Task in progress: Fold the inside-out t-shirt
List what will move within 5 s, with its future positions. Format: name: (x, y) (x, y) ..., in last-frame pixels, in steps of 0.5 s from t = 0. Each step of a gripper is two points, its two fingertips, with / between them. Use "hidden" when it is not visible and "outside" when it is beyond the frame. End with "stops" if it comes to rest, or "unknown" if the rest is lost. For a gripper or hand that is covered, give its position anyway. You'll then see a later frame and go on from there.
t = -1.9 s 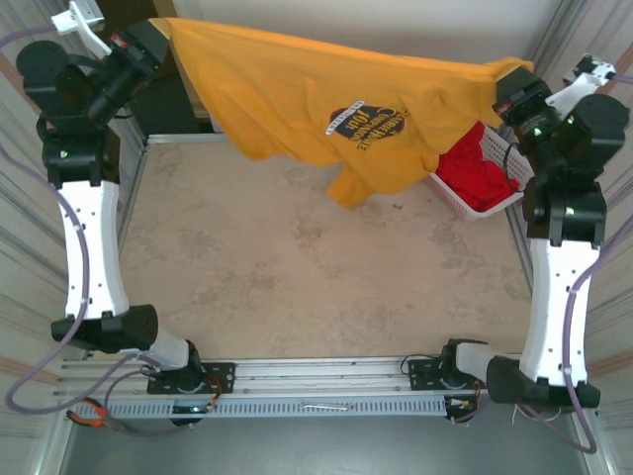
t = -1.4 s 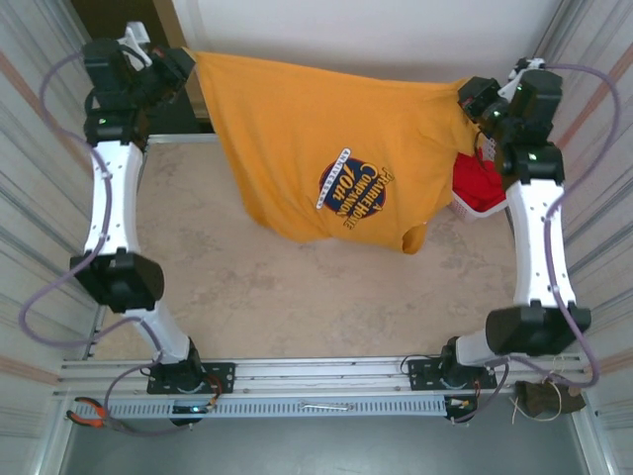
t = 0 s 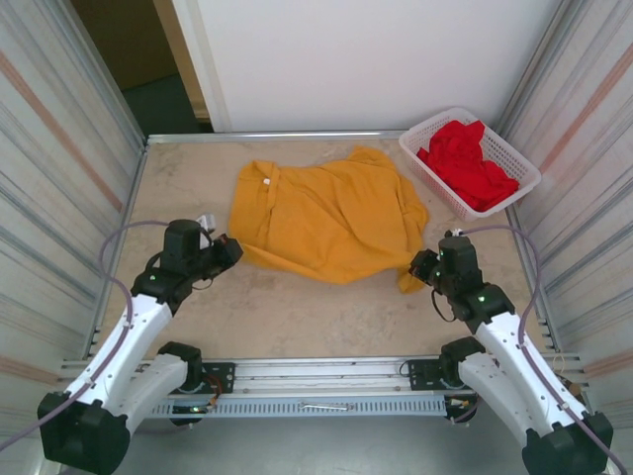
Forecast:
orange t-shirt: (328, 218) (332, 236) (336, 239) (339, 240) (339, 240) (339, 240) (339, 240) (336, 206) (329, 148) (329, 157) (332, 217)
robot's left gripper: (242, 248)/(242, 248) (244, 276)/(261, 270) (262, 183)/(280, 176) (269, 182)/(286, 177) (266, 202)/(267, 202) (256, 204)/(269, 200) (273, 183)/(290, 179) (273, 192)/(274, 192) (244, 116)/(244, 116) (237, 111)/(237, 111) (229, 252)/(243, 245)
robot's right gripper: (417, 258)/(417, 258) (434, 261)/(434, 261) (425, 259)/(445, 271) (387, 175)/(408, 184) (372, 158)/(394, 166) (364, 155)/(385, 161) (357, 154)/(379, 159) (364, 167)/(364, 167) (392, 88)/(392, 88) (410, 79)/(410, 80) (402, 277)/(418, 284)

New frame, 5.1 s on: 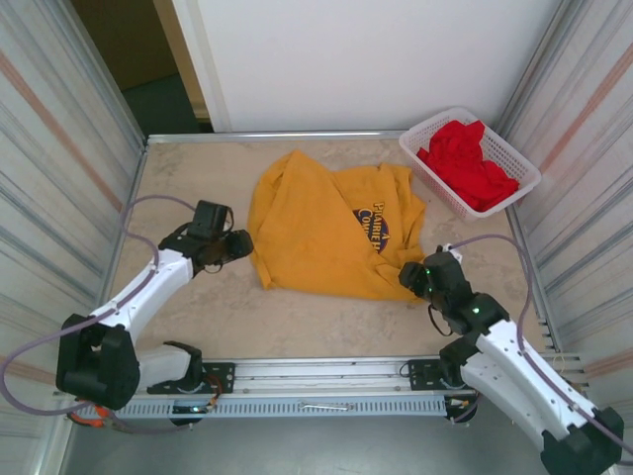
orange t-shirt: (332, 230) (332, 230) (332, 226) (345, 217) (352, 218) (358, 221) (362, 223) (361, 222) (354, 220) (336, 232) (336, 233)
robot's left gripper: (232, 250)/(248, 245) (251, 269)/(270, 268) (248, 267)/(249, 267) (209, 202)/(213, 200) (256, 220)/(270, 217) (326, 244)/(344, 239) (334, 262)/(352, 253) (339, 253)/(340, 252) (275, 211)/(285, 206) (277, 266)/(296, 261) (295, 259)/(314, 256)
robot's right gripper: (407, 270)/(424, 278) (406, 265)/(431, 274) (422, 267)/(422, 268) (473, 209)/(473, 209) (465, 216)/(465, 216) (450, 232)/(450, 232) (449, 232)/(449, 232) (450, 229)/(451, 229) (461, 216)/(461, 216) (431, 229)/(432, 230) (430, 232)/(431, 232)

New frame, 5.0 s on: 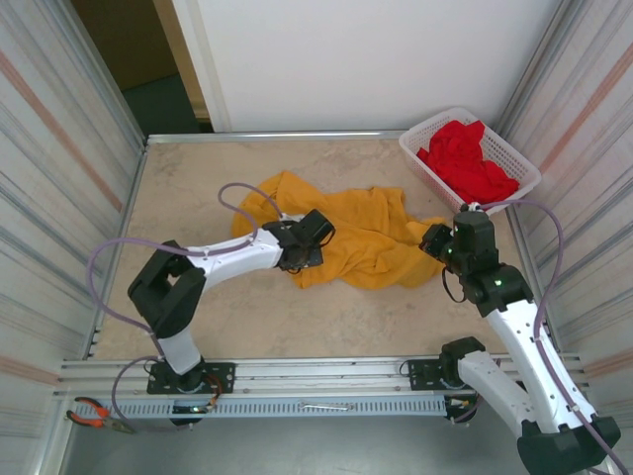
orange t-shirt: (336, 233) (336, 233) (349, 219) (350, 177) (345, 144) (345, 126) (346, 108) (344, 149) (341, 229) (332, 230) (325, 202)
robot's left gripper: (295, 259)/(313, 256) (297, 266)/(313, 265) (292, 259)/(293, 259) (194, 90)/(195, 90) (185, 69)/(186, 69) (158, 73)/(158, 73) (192, 56)/(192, 56) (204, 146)/(204, 145) (179, 144)/(179, 144) (218, 163)/(219, 163) (219, 138)/(232, 128)
robot's right gripper: (430, 231)/(431, 232) (430, 231)/(430, 232) (438, 224)/(438, 224) (525, 103)/(525, 103) (546, 75)/(547, 75) (555, 52)/(555, 52) (486, 41)/(486, 41) (464, 149)/(465, 149) (509, 141)/(509, 141) (428, 134)/(429, 134) (381, 92)/(400, 102)

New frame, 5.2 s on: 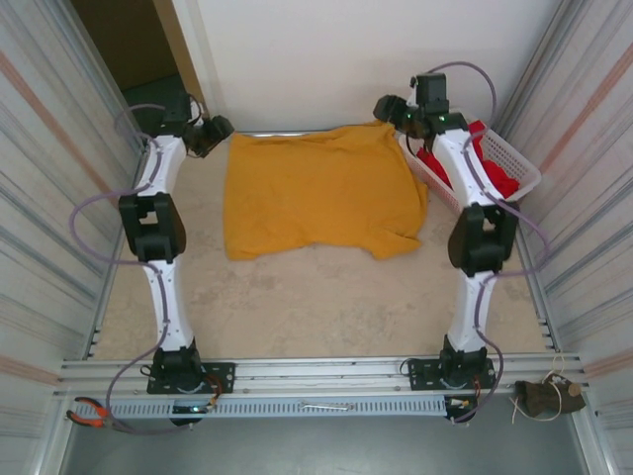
orange t-shirt: (322, 190) (322, 190) (325, 188) (328, 186) (331, 206) (334, 226) (334, 226) (334, 226) (334, 226) (334, 223) (332, 218)
robot's left gripper: (216, 144)/(231, 131) (226, 230)/(243, 216) (236, 251)/(247, 243) (221, 210)/(222, 209) (224, 243)/(224, 243) (217, 268)/(235, 262) (220, 300)/(235, 291) (229, 304)/(241, 295) (231, 303)/(243, 293) (226, 305)/(240, 294) (234, 301)/(242, 295)
robot's right gripper: (380, 109)/(399, 119) (401, 219)/(425, 229) (407, 236)/(413, 239) (427, 214)/(427, 214) (422, 263)/(423, 263) (425, 279)/(439, 294) (422, 292)/(438, 308) (398, 309)/(415, 322) (382, 315)/(399, 326) (391, 305)/(391, 305) (394, 265)/(394, 265)

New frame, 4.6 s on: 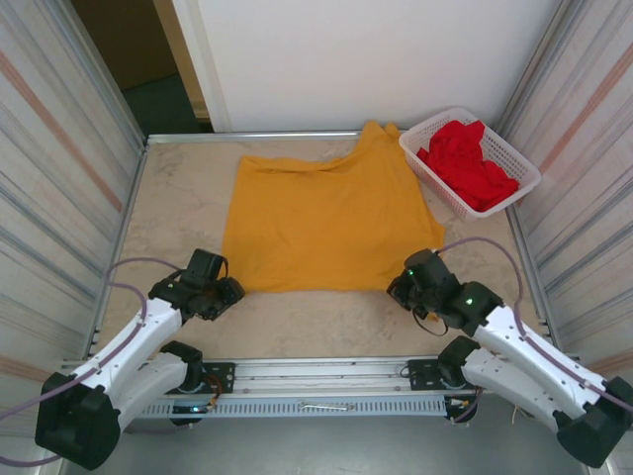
orange t-shirt: (333, 222) (331, 217) (331, 217) (334, 209) (338, 201) (334, 190) (330, 162) (335, 154) (327, 121) (386, 123) (422, 153)
robot's left gripper: (226, 304)/(239, 294) (236, 302)/(245, 296) (231, 303)/(243, 296) (221, 246)/(221, 245) (210, 218)/(211, 217) (210, 190)/(210, 190) (174, 82)/(174, 82) (161, 78)/(161, 78) (200, 59)/(200, 58) (143, 43)/(144, 43) (259, 202)/(272, 198)
robot's right gripper: (391, 289)/(391, 289) (395, 262)/(395, 262) (398, 264)/(398, 264) (415, 263)/(415, 263) (439, 227)/(439, 227) (475, 190)/(475, 190) (518, 77)/(518, 78) (529, 71)/(529, 72) (460, 42)/(460, 42) (490, 27)/(490, 27) (445, 155)/(445, 155)

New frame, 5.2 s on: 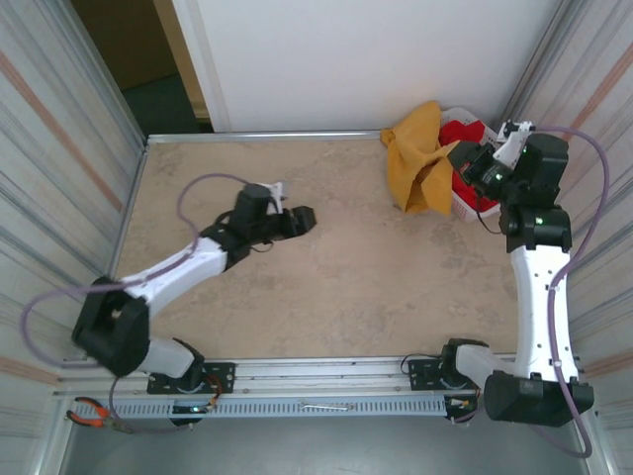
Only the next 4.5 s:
orange t-shirt: (418, 162) (421, 146) (415, 138) (406, 153) (402, 158) (402, 160) (402, 160) (405, 157) (407, 157) (415, 168)
robot's left gripper: (301, 221)/(316, 218) (382, 215)/(401, 219) (401, 206)/(422, 209) (383, 224)/(393, 226) (354, 223)/(370, 226) (361, 228)/(379, 237) (377, 236)/(395, 246) (376, 228)/(394, 237) (387, 242)/(401, 250) (355, 232)/(356, 232)
robot's right gripper: (450, 148)/(450, 148) (450, 100)/(450, 100) (443, 76)/(443, 77) (435, 71)/(435, 71) (437, 66)/(437, 66) (434, 67)/(434, 67) (434, 67)/(434, 67) (440, 58)/(440, 58) (440, 59)/(440, 59) (467, 64)/(467, 64)

